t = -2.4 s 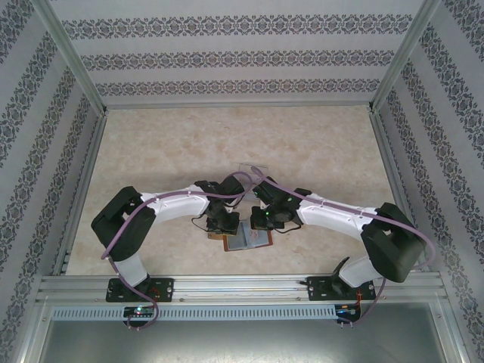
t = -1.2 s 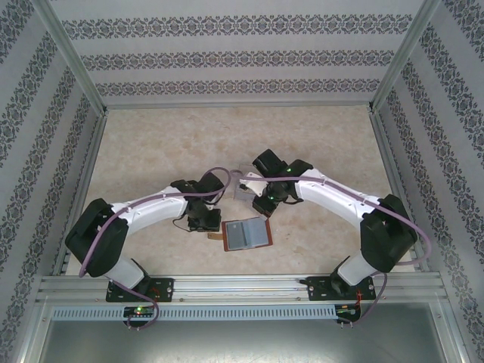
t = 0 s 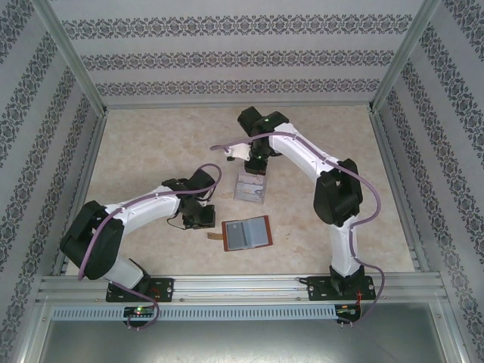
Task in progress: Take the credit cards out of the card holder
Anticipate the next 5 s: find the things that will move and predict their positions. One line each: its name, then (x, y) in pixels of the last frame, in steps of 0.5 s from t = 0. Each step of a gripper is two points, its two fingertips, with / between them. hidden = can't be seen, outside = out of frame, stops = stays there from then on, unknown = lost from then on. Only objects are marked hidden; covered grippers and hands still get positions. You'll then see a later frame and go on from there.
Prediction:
robot's left gripper: (208, 226)/(211, 226) (207, 225)/(210, 224) (206, 224)/(210, 224) (211, 224)/(214, 223) (216, 231)/(220, 231) (218, 233)/(221, 233) (215, 237)/(218, 237) stops
robot's right gripper: (252, 171)/(252, 170) (252, 177)/(252, 175) (253, 177)/(254, 173) (254, 171)/(256, 167) (247, 187)/(251, 185) (243, 203)/(247, 202) (237, 220)/(241, 219) (230, 232)/(235, 232) (228, 237)/(235, 238) (232, 237)/(242, 237) (239, 236)/(254, 234)

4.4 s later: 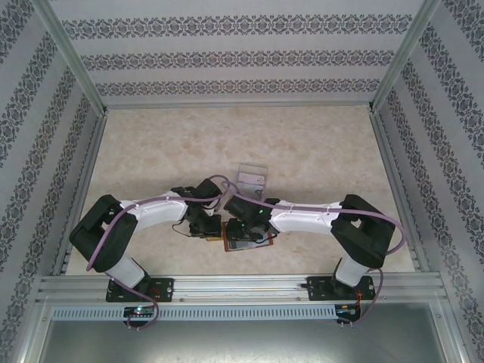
robot's left gripper: (216, 237)/(218, 237) (216, 237)/(218, 237) (216, 237)/(219, 237) (216, 237)/(219, 237) (217, 237)/(220, 237) (217, 237)/(220, 237) (221, 231)/(224, 231) (231, 234)/(233, 234) stops
robot's right gripper: (231, 237)/(240, 237) (238, 237)/(252, 235) (246, 235)/(261, 232) (249, 235)/(264, 231) (254, 237)/(269, 233) (255, 238)/(271, 233) (253, 234)/(270, 230) (251, 232)/(262, 231) (239, 231)/(247, 231) (238, 232)/(242, 232) (241, 233)/(243, 233)

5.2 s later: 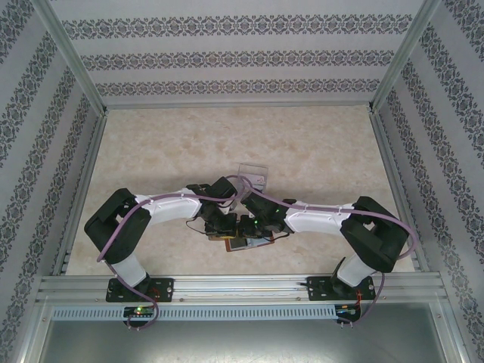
robot's right gripper: (241, 233)/(244, 234) (240, 232)/(248, 233) (242, 232)/(250, 232) (244, 231)/(249, 231) (245, 232)/(251, 232) (246, 233)/(250, 233) (244, 233)/(250, 233) (248, 232)/(254, 232) (249, 231)/(255, 231) stops

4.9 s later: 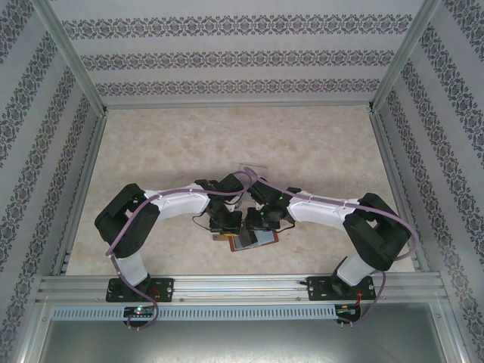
black credit card: (247, 234) (247, 234) (247, 234) (246, 234) (250, 231) (255, 225) (259, 217) (264, 209) (262, 192) (257, 173) (254, 170)
robot's left gripper: (235, 235)/(237, 235) (235, 235)/(236, 235) (235, 235)/(236, 235) (234, 235)/(236, 235) (234, 234)/(235, 234) (231, 234)/(233, 234) (229, 233)/(232, 233) (224, 232)/(226, 232) (214, 235)/(217, 235) (210, 233)/(213, 232) (206, 229)/(209, 229)
robot's right gripper: (249, 227)/(254, 227) (248, 228)/(254, 228) (248, 229)/(253, 230) (247, 229)/(250, 229) (252, 225)/(253, 225) (261, 225)/(262, 225) (263, 221)/(264, 221) (265, 211)/(265, 211) (264, 189)/(264, 188) (256, 167)/(256, 166) (253, 162)/(253, 162)

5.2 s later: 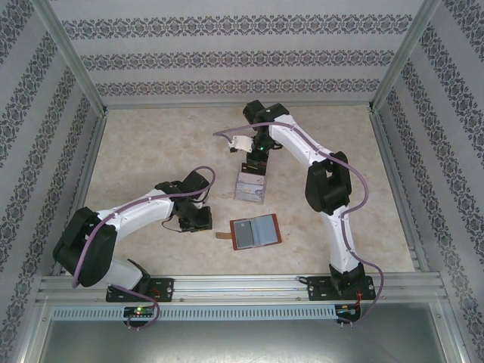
robot's left gripper: (206, 229)/(209, 228) (205, 228)/(208, 228) (205, 228)/(209, 227) (209, 221)/(213, 221) (223, 225)/(227, 225) (227, 233)/(230, 234) (223, 236)/(225, 236) stops
robot's right gripper: (253, 165)/(253, 165) (250, 171)/(250, 171) (251, 168)/(252, 163) (256, 162)/(258, 157) (260, 173)/(264, 169) (252, 186)/(257, 185) (243, 212)/(248, 212) (237, 230)/(242, 230) (233, 232)/(238, 233) (234, 234)/(242, 234) (240, 234)/(251, 233)

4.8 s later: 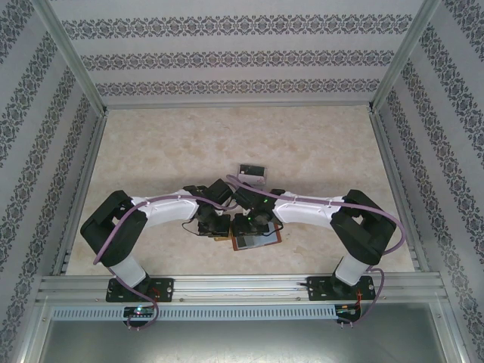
robot's left gripper: (223, 237)/(225, 237) (223, 237)/(225, 237) (224, 237)/(226, 237) (224, 237)/(226, 237) (224, 237)/(227, 237) (224, 237)/(227, 237) (225, 237)/(227, 237) (226, 237)/(228, 237) (226, 237)/(228, 237) (234, 236)/(236, 236) (241, 235)/(242, 235)
robot's right gripper: (237, 234)/(246, 233) (244, 234)/(256, 231) (250, 233)/(263, 230) (258, 232)/(272, 228) (261, 232)/(275, 228) (255, 233)/(267, 231) (260, 232)/(262, 232) (269, 233)/(274, 233) (274, 234)/(285, 232) (257, 231)/(263, 231) (252, 233)/(257, 234)

